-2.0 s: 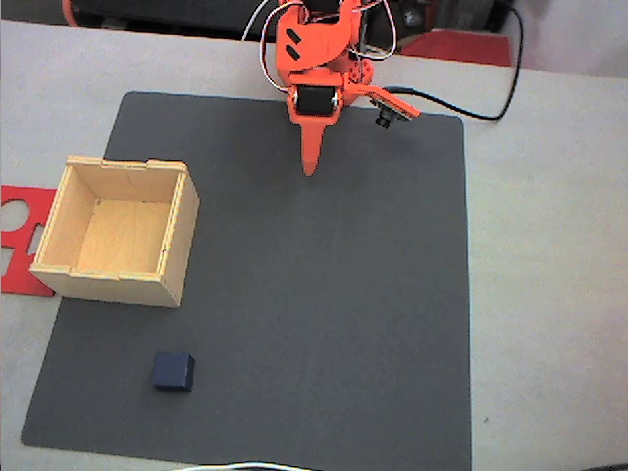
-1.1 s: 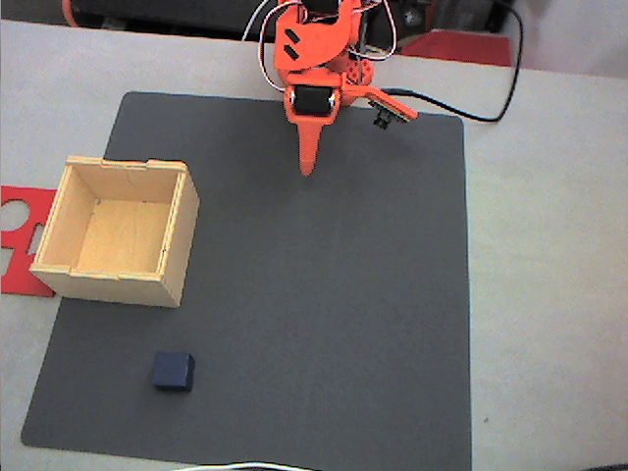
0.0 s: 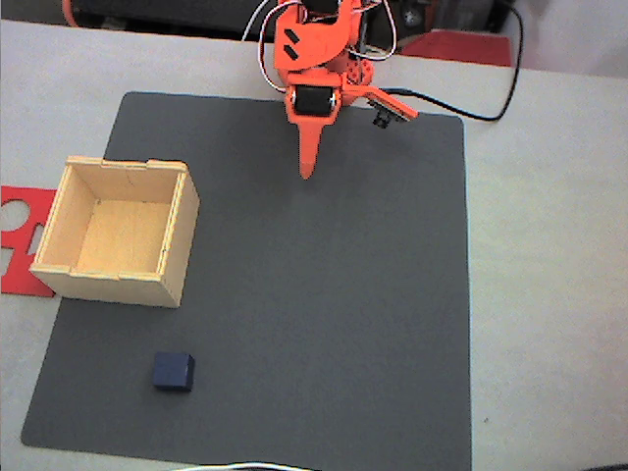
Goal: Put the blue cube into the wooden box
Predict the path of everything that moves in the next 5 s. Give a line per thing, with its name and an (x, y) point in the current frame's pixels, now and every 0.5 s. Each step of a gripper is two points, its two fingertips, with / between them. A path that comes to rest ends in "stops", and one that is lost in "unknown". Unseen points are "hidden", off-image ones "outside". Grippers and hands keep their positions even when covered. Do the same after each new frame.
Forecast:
blue cube: (174, 372) (174, 372) (174, 372) (174, 372) (174, 372) (178, 371) (180, 363) (190, 364) (203, 371) (202, 358) (145, 265)
wooden box: (118, 233) (118, 233) (118, 233) (108, 233) (99, 234) stops
red lid with shape cutouts: (24, 240) (24, 240) (24, 240) (18, 236) (12, 232) stops
gripper: (306, 175)/(306, 177) (231, 214)/(226, 222) (241, 293)/(239, 306) (135, 302)/(123, 319) (126, 351)/(112, 374) (204, 365)/(202, 394) (168, 322)/(160, 352) (173, 352)/(164, 388) (194, 366)/(191, 389) (245, 365)/(246, 385) (294, 319)/(302, 339)

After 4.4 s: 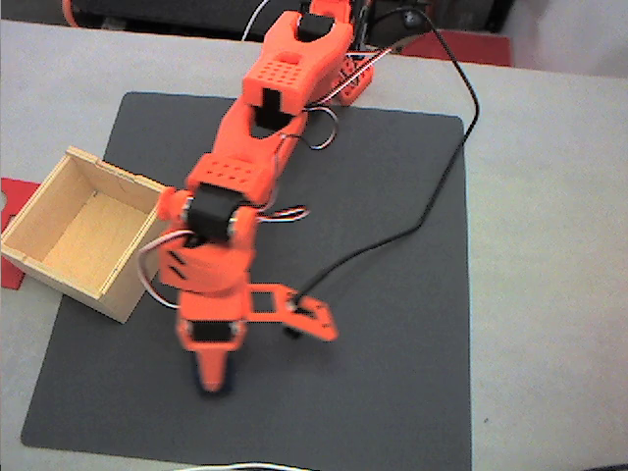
blue cube: (214, 377) (156, 284) (99, 190) (47, 116) (37, 160) (67, 220) (99, 250) (113, 260) stops
gripper: (213, 363)/(211, 383) (311, 341)/(320, 361) (149, 208)/(141, 221) (50, 103)/(30, 111) (42, 168)/(23, 180) (71, 222)/(54, 237) (108, 246)/(94, 263) (117, 239)/(93, 269) (111, 204)/(111, 204) outside outside

